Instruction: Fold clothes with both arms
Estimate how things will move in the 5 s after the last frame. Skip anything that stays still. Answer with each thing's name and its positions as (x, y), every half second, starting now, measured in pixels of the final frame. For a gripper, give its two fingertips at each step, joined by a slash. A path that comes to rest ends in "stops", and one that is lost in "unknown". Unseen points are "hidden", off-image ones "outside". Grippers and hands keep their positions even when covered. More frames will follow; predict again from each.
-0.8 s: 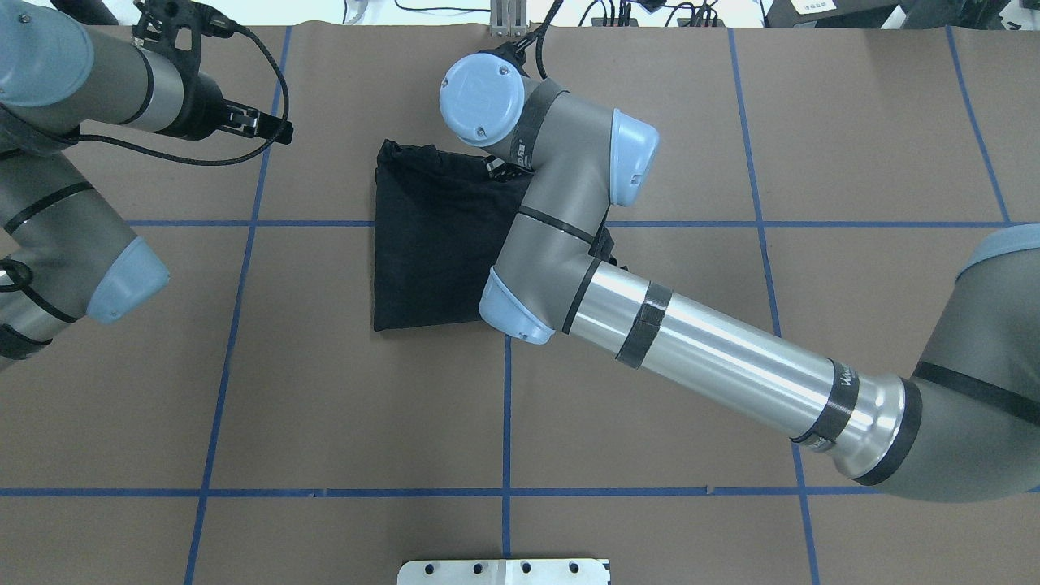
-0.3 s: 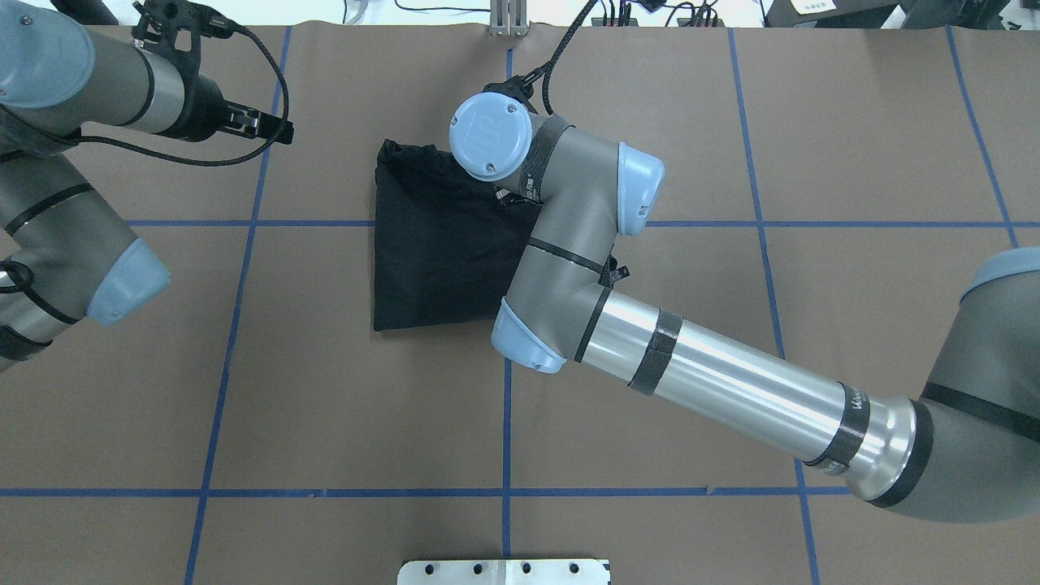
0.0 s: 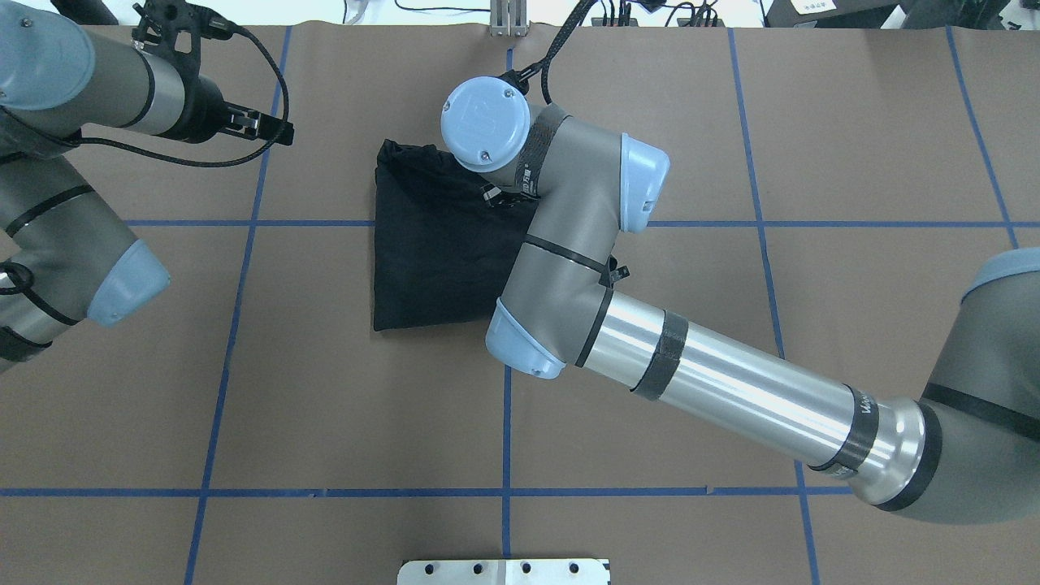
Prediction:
robot's left gripper: (230, 121)/(289, 137) (230, 122)/(290, 137) (230, 120)/(290, 136) (231, 116)/(291, 132) (211, 129)/(273, 147) (139, 154)/(208, 183) (12, 160)/(85, 193) outside outside outside outside
robot's right gripper: (532, 197)/(559, 184) (540, 230)/(568, 219) (556, 196)/(579, 189) (573, 150)/(591, 145) (560, 132)/(611, 123) (673, 147)/(743, 135) (900, 193)/(973, 176) outside outside outside outside

